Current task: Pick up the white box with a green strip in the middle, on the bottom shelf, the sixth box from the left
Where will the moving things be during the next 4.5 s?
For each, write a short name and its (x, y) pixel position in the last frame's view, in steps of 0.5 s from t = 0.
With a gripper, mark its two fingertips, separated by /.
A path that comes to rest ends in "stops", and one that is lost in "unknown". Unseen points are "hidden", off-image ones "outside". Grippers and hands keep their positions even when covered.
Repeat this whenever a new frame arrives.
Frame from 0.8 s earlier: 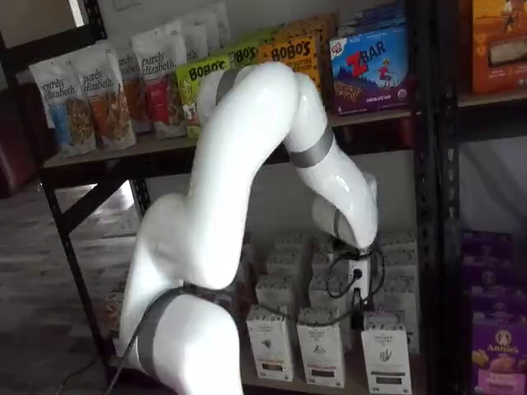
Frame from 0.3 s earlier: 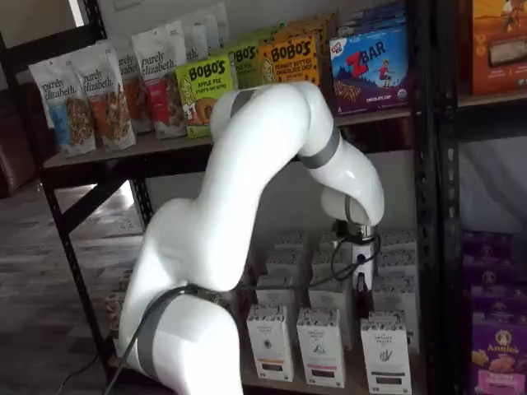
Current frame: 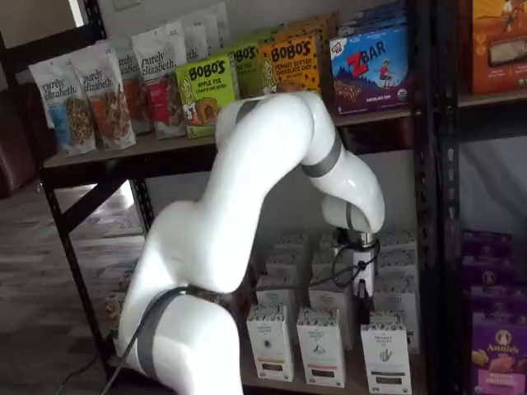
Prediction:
white box with green strip: (386, 353) (386, 353) (386, 353) (386, 353) (386, 353) (386, 354) (385, 355) (378, 356) (363, 352) (348, 345)
gripper: (364, 315)/(366, 292) (371, 323)/(372, 299) (373, 331)/(374, 307) (374, 338)/(374, 314) (375, 338)/(376, 317) (377, 338)/(378, 320) (376, 337)/(377, 321) (369, 338)/(370, 323) (354, 334)/(356, 319) (335, 322)/(337, 306)

